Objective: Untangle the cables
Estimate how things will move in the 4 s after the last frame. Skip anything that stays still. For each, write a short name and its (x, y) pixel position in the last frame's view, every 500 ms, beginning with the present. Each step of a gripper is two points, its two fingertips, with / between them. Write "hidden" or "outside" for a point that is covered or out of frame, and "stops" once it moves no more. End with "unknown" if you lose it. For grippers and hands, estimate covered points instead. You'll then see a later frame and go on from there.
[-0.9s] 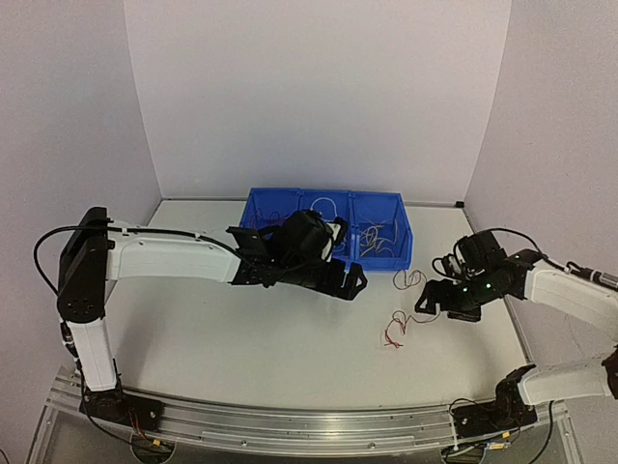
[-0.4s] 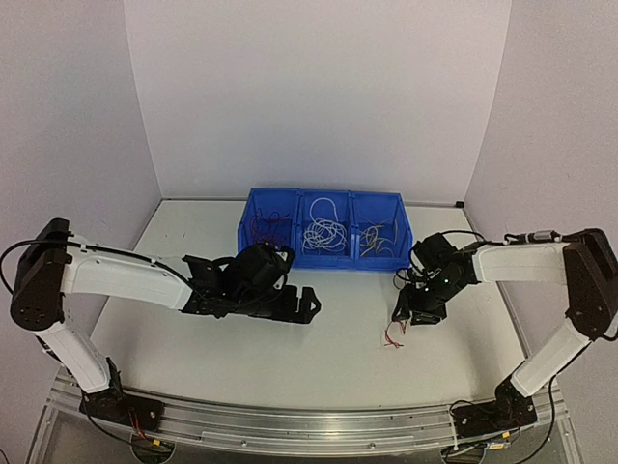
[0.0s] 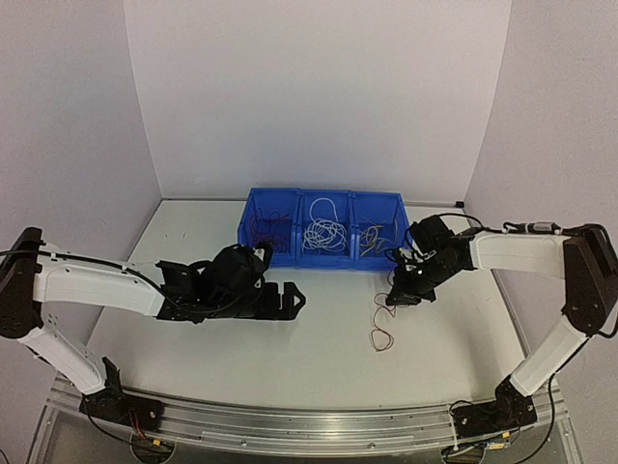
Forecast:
thin red cable: (386, 313) (353, 273) (319, 209) (282, 189) (276, 196) (275, 214) (272, 228) (270, 232) (268, 233)
robot's left gripper: (266, 302)/(303, 301) (277, 279)/(309, 289) (224, 293)/(258, 292) (204, 306)/(240, 300) (202, 306)/(238, 297) (203, 307)/(239, 298) (203, 309)/(239, 300) (207, 307)/(242, 297) (212, 303)/(248, 291)
robot's right gripper: (387, 302)/(388, 302) (370, 236)/(370, 236) (323, 181)/(323, 181) (286, 149)/(286, 149) (281, 157)/(281, 157) (285, 190)/(285, 190) (273, 207)/(277, 205) (270, 212)/(284, 207) (307, 207)/(335, 199)

